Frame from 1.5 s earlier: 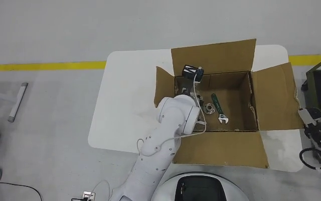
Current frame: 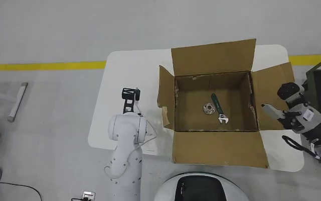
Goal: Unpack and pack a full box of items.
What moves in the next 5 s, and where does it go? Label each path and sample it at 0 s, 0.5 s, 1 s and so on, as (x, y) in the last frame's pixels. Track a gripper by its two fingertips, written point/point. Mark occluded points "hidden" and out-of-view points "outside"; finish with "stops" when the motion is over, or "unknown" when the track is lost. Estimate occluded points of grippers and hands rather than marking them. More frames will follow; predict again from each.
robot's left gripper: (125, 115)/(142, 117) (130, 121)/(150, 124) (121, 111)/(152, 112) (120, 104)/(153, 104) stops
robot's right gripper: (261, 108)/(284, 85) (259, 110)/(282, 87) (227, 117)/(250, 89) (215, 115)/(236, 87) (214, 113)/(241, 90) (207, 113)/(233, 92) (202, 116)/(226, 94) (197, 117)/(214, 101) (203, 110)/(214, 100) (203, 110)/(213, 102) (204, 111)/(212, 104)

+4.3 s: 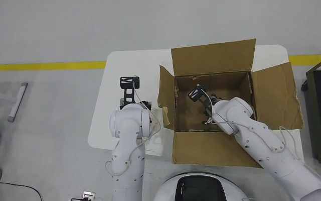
round metal flange: hidden hidden hidden hidden hidden (285, 93) (285, 120) (284, 143) (279, 145) (275, 147) (275, 147)
robot's right gripper: (204, 110)/(214, 100) (204, 110)/(212, 103) (204, 111)/(211, 105) (206, 107)/(209, 104) (234, 85)/(239, 83) (307, 88)/(314, 88) (306, 126)/(313, 126) (282, 142)/(287, 142) (275, 144)/(282, 144) (285, 137)/(306, 138) outside

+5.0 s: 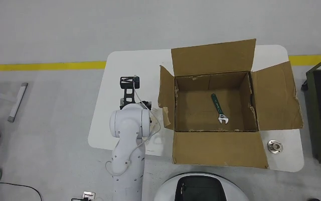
green-handled adjustable wrench: (219, 109) (219, 109) (219, 109) (219, 109) hidden hidden hidden (219, 104) (252, 77) hidden hidden
robot's right gripper: outside (227, 94)/(240, 88) (213, 100)/(224, 95) (212, 106)/(224, 100) (212, 108)/(224, 102) (213, 108)/(222, 104) (215, 108)/(218, 106) (213, 102)/(214, 101) (241, 73)/(242, 73) outside (316, 126)/(318, 126)

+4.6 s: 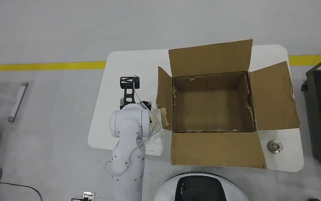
robot's left gripper: (120, 104)/(153, 104) (120, 104)/(153, 104) (120, 104)/(153, 104) (120, 104)/(153, 104) (120, 104)/(153, 104) (120, 104)/(153, 104) (120, 106)/(152, 107) (121, 121)/(150, 129) (128, 121)/(155, 132) (132, 120)/(157, 132) (135, 122)/(155, 132)
robot's right gripper: outside (311, 129)/(312, 129) (290, 128)/(291, 128) (280, 130)/(289, 129) (299, 100)/(300, 100) (318, 85)/(318, 85) outside stops

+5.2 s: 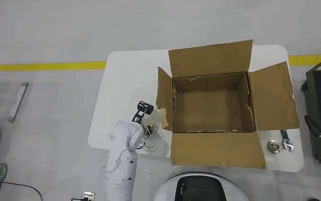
open cardboard box: (216, 104) (210, 104) (204, 104) (197, 104) stops
clear plastic bottle: (147, 126) (135, 111) (124, 95) (139, 79) (174, 84) (184, 98) (183, 102) (179, 106) (176, 108) stops
robot's left gripper: (139, 123)/(153, 130) (129, 118)/(145, 120) (119, 97)/(136, 97) (128, 71)/(147, 73) (178, 88)/(196, 92) (178, 97)/(195, 100) (175, 106)/(191, 107) (172, 109)/(187, 109) (165, 108)/(194, 109) (163, 91)/(196, 96) (133, 76)/(169, 75)
robot's right gripper: outside (289, 88)/(311, 93) (266, 96)/(278, 99) (261, 97)/(262, 97) (269, 94)/(292, 96) (285, 89)/(313, 91) (290, 86)/outside (292, 87)/outside (285, 100)/outside (290, 139)/outside (275, 149)/(311, 128)

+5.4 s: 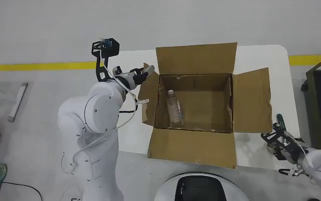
round metal flange: (275, 147) (275, 147) (275, 147) (275, 143) (276, 117) (263, 88) (200, 99) (193, 106) stops
robot's left gripper: (119, 74)/(155, 68) (119, 74)/(155, 68) (119, 74)/(155, 68) (119, 74)/(155, 68) (119, 74)/(155, 68) (88, 83)/(121, 69) stops
robot's right gripper: (267, 151)/(289, 135) (269, 149)/(281, 141) (270, 150)/(281, 143) (272, 146)/(277, 143) (296, 105)/(303, 104) (259, 86)/(265, 82) (193, 99)/(196, 95) (189, 104)/(193, 100) (184, 109)/(195, 98) (243, 80)/(266, 67) (318, 127)/outside

